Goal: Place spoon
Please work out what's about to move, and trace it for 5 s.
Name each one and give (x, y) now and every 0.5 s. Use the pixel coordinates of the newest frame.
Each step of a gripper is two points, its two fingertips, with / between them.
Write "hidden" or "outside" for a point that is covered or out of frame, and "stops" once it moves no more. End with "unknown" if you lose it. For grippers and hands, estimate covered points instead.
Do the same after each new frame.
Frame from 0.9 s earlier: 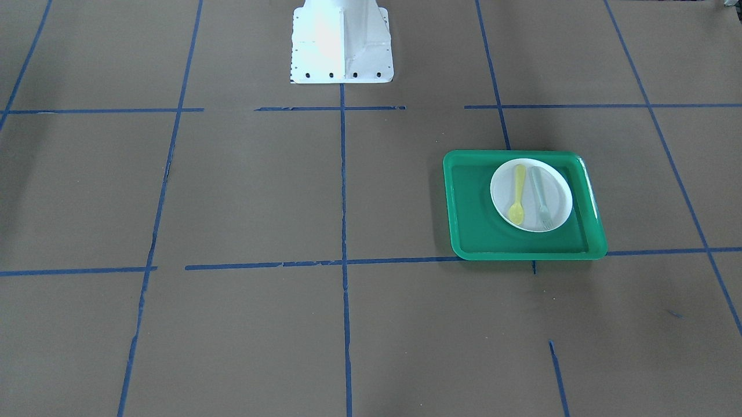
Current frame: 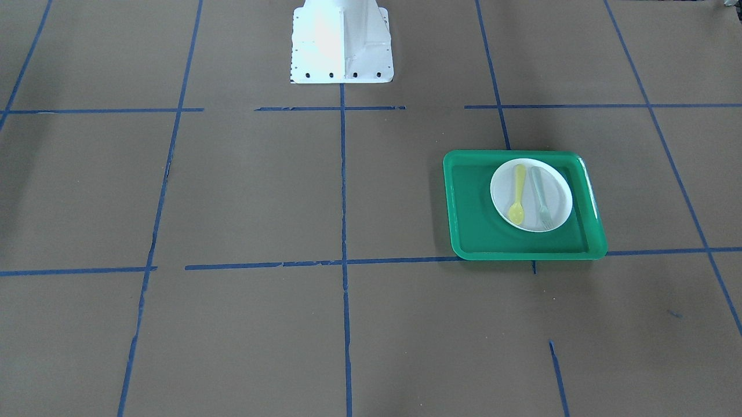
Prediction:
yellow plastic spoon: (517, 196) (517, 196) (517, 196) (517, 196) (517, 196) (517, 196) (516, 194) (507, 193) (490, 192) (478, 195) (477, 199)
robot's left gripper: outside (704, 208)/(662, 194) (608, 218)/(568, 205) (562, 213)/(528, 202) (538, 208)/(509, 196) (526, 207)/(499, 196) (513, 203)/(508, 201) (511, 200)/(506, 198) (492, 198)/(486, 197) (477, 202)/(471, 202) (475, 210)/(469, 210)

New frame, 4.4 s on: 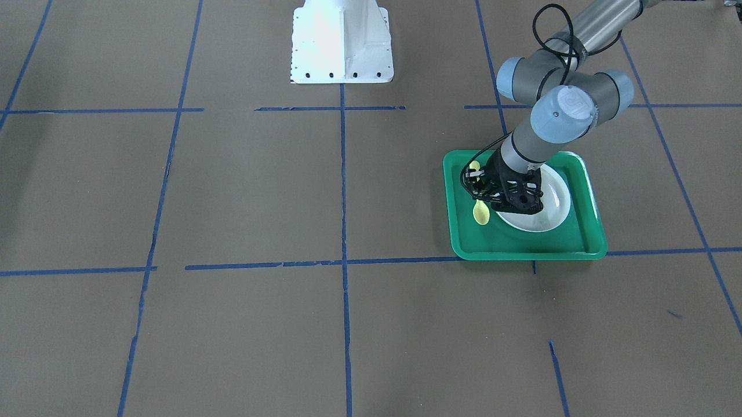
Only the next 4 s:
robot's left gripper: (478, 201)/(472, 200) (475, 210)/(469, 209) (488, 212)/(465, 210) (562, 218)/(521, 216) (686, 214)/(639, 209) outside outside outside outside

